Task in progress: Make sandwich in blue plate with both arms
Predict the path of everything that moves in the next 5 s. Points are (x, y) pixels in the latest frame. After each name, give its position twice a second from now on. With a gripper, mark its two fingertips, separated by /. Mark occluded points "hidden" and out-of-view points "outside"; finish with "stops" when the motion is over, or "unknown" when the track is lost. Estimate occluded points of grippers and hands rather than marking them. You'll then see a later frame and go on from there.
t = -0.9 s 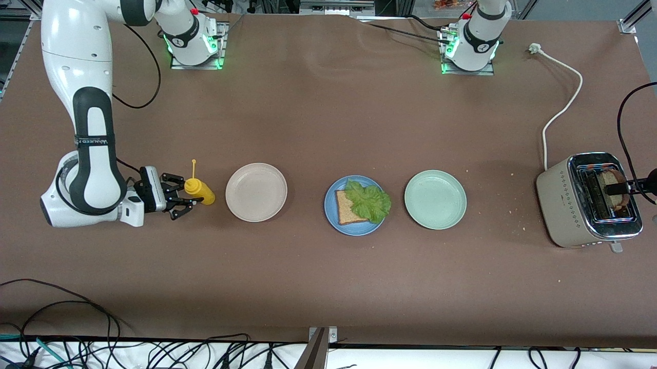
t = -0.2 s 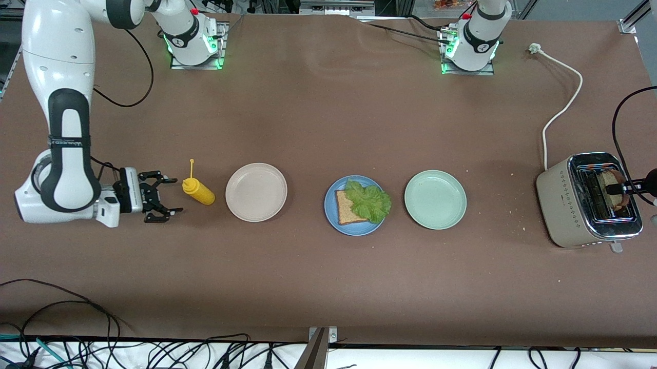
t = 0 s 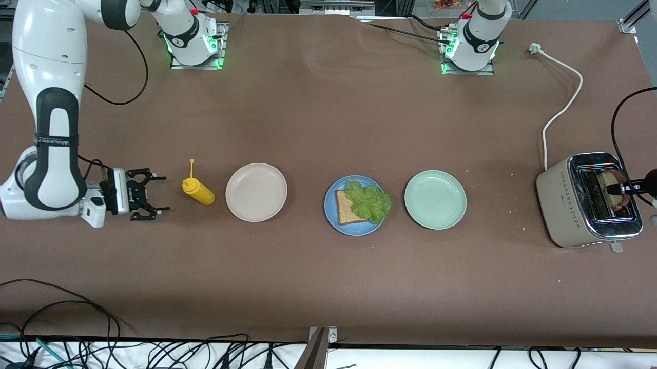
toasted bread slice: (611, 191) (613, 189) (609, 186) (606, 183) (602, 180) (493, 185) (392, 188) (361, 193) (352, 197) (357, 201) (359, 202)
robot's left gripper: (609, 190)/(630, 187) (615, 189)/(622, 188) (628, 186)/(632, 186) (652, 161)/(656, 161) (620, 169)/(623, 169) (500, 176)/(503, 176) (402, 182)/(404, 182) (362, 188)/(364, 188) (361, 194)/(363, 194) (375, 206)/(386, 207) (378, 209)/(399, 210)
robot's right gripper: (169, 207)/(166, 180) (145, 199)/(148, 171) (132, 188)/(146, 165) (129, 172)/(157, 155) (120, 160)/(155, 150) (107, 157)/(142, 150) (80, 137)/(116, 133) (70, 133)/(108, 130) (54, 129)/(93, 126) stops

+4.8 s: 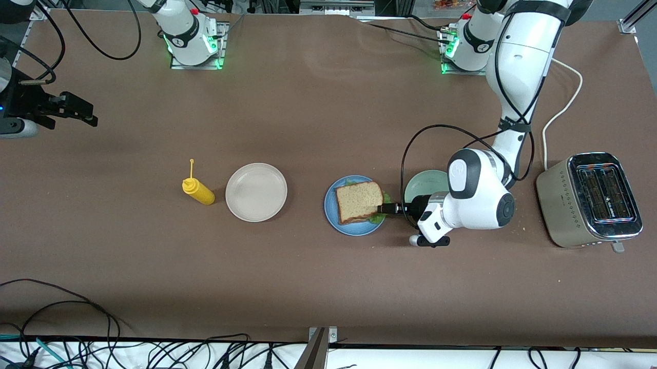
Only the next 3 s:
robot's left gripper: (378, 208)/(396, 210) (390, 212)/(413, 215) (470, 199)/(498, 205) (543, 131)/(584, 139) (572, 104)/(617, 108) (579, 117)/(625, 118) (576, 116)/(622, 118)

